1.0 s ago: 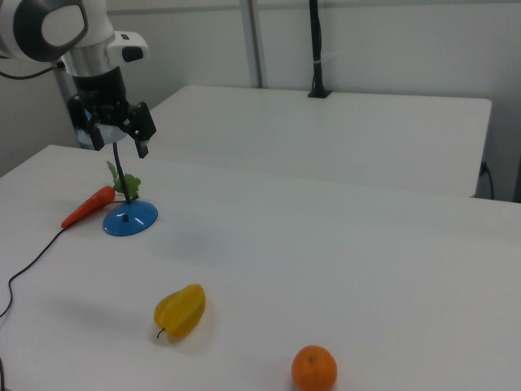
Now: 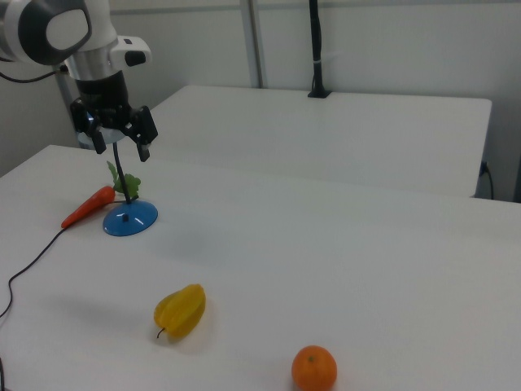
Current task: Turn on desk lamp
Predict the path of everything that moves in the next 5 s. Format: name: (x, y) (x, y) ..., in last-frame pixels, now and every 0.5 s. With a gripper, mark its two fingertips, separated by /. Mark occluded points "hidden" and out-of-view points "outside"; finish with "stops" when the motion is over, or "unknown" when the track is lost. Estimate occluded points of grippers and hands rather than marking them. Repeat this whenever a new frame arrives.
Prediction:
gripper: (144, 159)/(105, 152) (138, 160)/(116, 156) (131, 158)/(131, 158) (130, 162)/(130, 162) (130, 169)/(129, 169) (121, 176)/(121, 176) (119, 187)/(119, 187) (122, 195)/(121, 195) (127, 205)/(127, 205) (130, 211)/(129, 211) (128, 212)/(127, 213)

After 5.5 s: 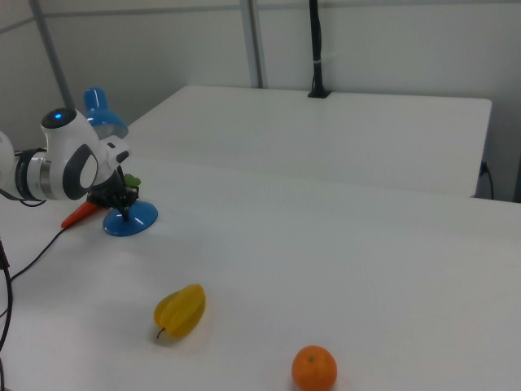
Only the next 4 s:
gripper: (128, 212)/(127, 212) (128, 212)/(127, 213) (128, 213)/(127, 213) (128, 211)/(128, 211) (121, 207)/(120, 208) (123, 199)/(98, 198) (115, 182)/(80, 175) (125, 168)/(91, 158) (150, 159)/(112, 151)

